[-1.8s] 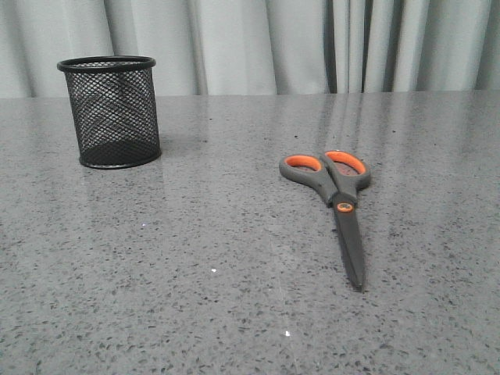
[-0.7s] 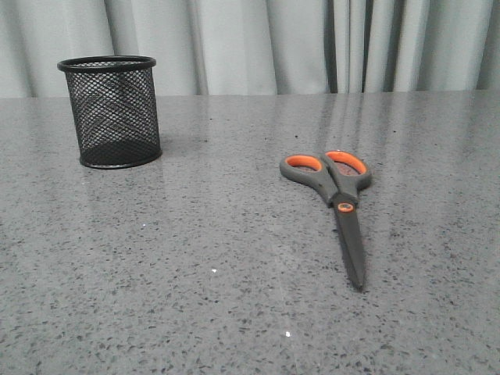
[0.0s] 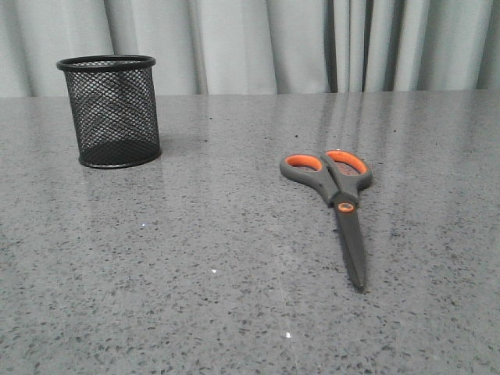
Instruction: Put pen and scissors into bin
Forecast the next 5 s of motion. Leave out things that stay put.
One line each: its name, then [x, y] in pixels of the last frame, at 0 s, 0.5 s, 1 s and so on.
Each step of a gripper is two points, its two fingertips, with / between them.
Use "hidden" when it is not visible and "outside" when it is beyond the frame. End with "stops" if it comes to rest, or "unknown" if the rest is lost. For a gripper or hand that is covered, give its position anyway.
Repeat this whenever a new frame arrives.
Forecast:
pink pen: hidden hidden hidden hidden hidden hidden hidden [108, 19] [116, 58] [111, 98] [111, 98]
robot's left gripper: outside outside outside outside outside outside outside outside [130, 13]/[151, 1] outside outside

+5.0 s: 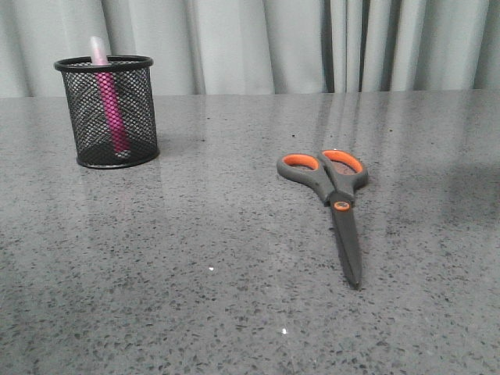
pink pen: [111, 98] [111, 98] [111, 98] [111, 98] [111, 98] [109, 97] [102, 96] [100, 96] [95, 96] [90, 97] [90, 97]
grey and orange scissors: [337, 200] [337, 200] [340, 200] [342, 200] hidden [107, 28] [106, 64] [105, 64] [100, 63] [94, 61] [94, 61]
black mesh bin: [112, 112] [112, 112] [112, 112] [112, 112] [112, 112] [111, 111] [105, 110] [102, 110] stops
robot's right gripper: outside [329, 152]/[385, 145] [314, 206]/[368, 203] [324, 204]/[349, 202] outside outside/[110, 1] [91, 47]/[110, 48] [95, 50]/[114, 51] [83, 39]/[124, 42] outside outside

